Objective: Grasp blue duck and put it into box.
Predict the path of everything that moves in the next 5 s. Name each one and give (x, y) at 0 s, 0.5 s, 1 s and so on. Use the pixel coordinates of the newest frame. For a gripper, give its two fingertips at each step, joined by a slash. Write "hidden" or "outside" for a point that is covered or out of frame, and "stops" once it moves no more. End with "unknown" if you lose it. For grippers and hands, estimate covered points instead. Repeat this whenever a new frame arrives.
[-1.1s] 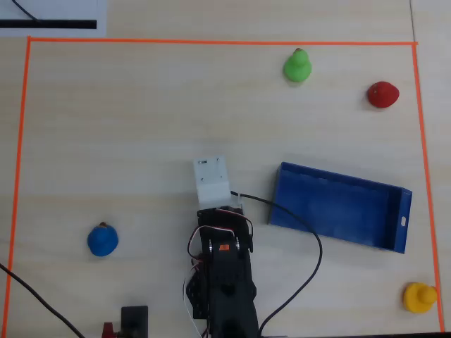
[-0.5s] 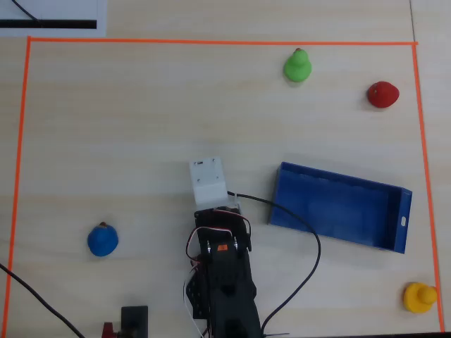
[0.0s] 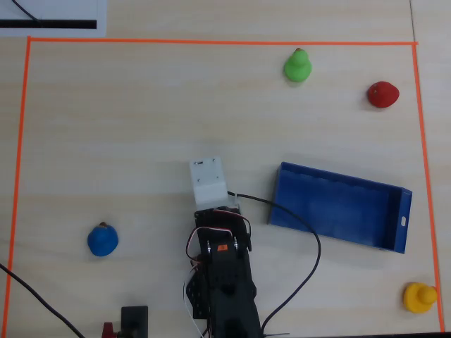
gripper: (216, 210)/(216, 210) (216, 211)/(216, 211) (216, 211)/(216, 211) (186, 209)/(183, 210) (98, 240)/(55, 257) (109, 218)/(68, 227) (121, 237)/(82, 246) (125, 239)/(88, 246) (121, 238)/(107, 241) (150, 159)/(141, 159) (363, 159)/(357, 152)

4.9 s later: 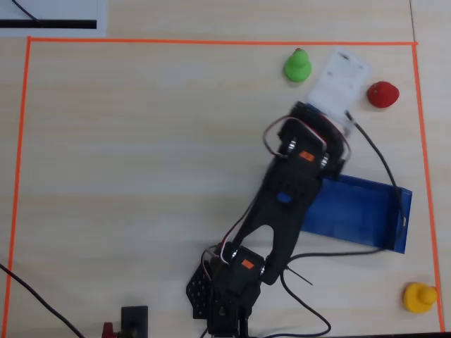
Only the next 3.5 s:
gripper: (334, 130)/(327, 125) (377, 201)/(373, 195) (360, 214)/(356, 208) (359, 223)/(351, 210) (379, 196)/(370, 180) (230, 172)/(230, 172) (221, 204)/(221, 204) (221, 211)/(221, 211)

